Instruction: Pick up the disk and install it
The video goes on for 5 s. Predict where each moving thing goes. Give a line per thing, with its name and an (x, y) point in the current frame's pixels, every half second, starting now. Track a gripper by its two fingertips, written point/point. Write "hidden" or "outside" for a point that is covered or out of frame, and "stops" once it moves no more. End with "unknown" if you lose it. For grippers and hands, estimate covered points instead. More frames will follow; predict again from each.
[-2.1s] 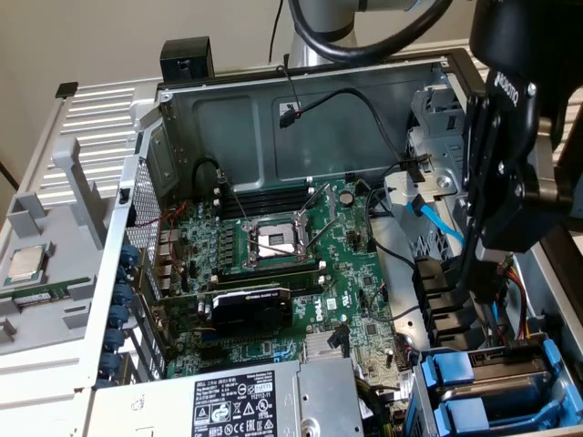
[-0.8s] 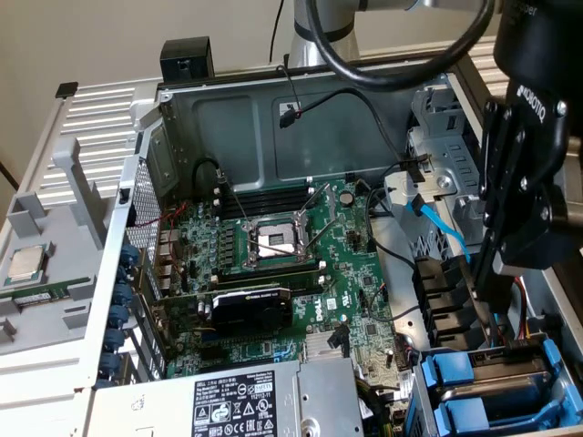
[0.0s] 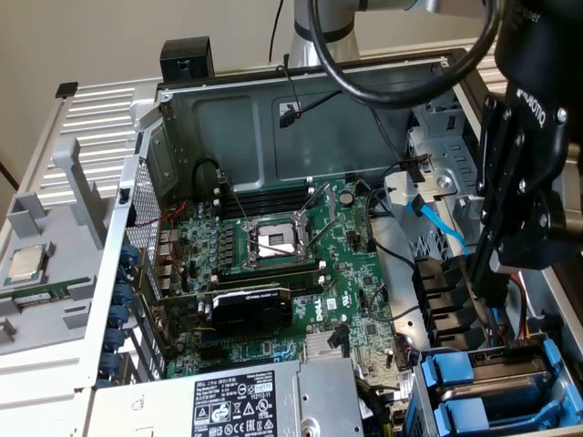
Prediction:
blue SATA cable: (492, 304) (489, 299) (487, 295) (488, 297) (490, 301) (492, 306) (493, 312) (493, 316) (494, 318) stops
black Robotiq gripper: (486, 296)/(491, 308) (481, 288)/(486, 300) (478, 283)/(484, 295) (479, 286)/(484, 298) (482, 294)/(487, 306) (484, 303)/(489, 315) (485, 313)/(490, 325) (486, 320)/(492, 332) (488, 325)/(493, 337) (488, 328)/(494, 339) (489, 330)/(494, 342)

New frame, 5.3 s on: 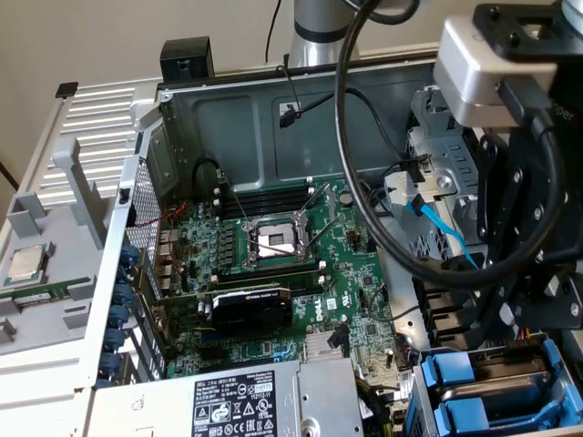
black Robotiq gripper: (489, 331)/(495, 343) (488, 333)/(494, 345) (487, 334)/(493, 346) (487, 334)/(493, 346) (489, 339)/(494, 351) (487, 341)/(492, 353) (486, 341)/(492, 353) (486, 342)/(492, 354) stops

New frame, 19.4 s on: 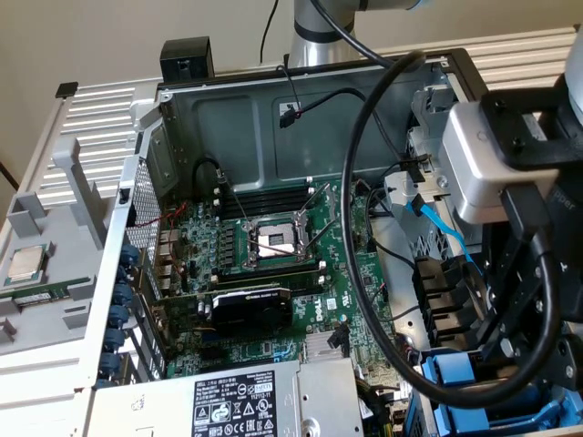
black Robotiq gripper: (487, 357)/(493, 369) (487, 357)/(493, 369) (487, 357)/(493, 369) (487, 358)/(493, 370) (487, 358)/(493, 370) (486, 354)/(494, 371) (484, 348)/(495, 374) (483, 342)/(496, 377) (482, 331)/(498, 378) (485, 318)/(501, 371) (492, 303)/(507, 357)

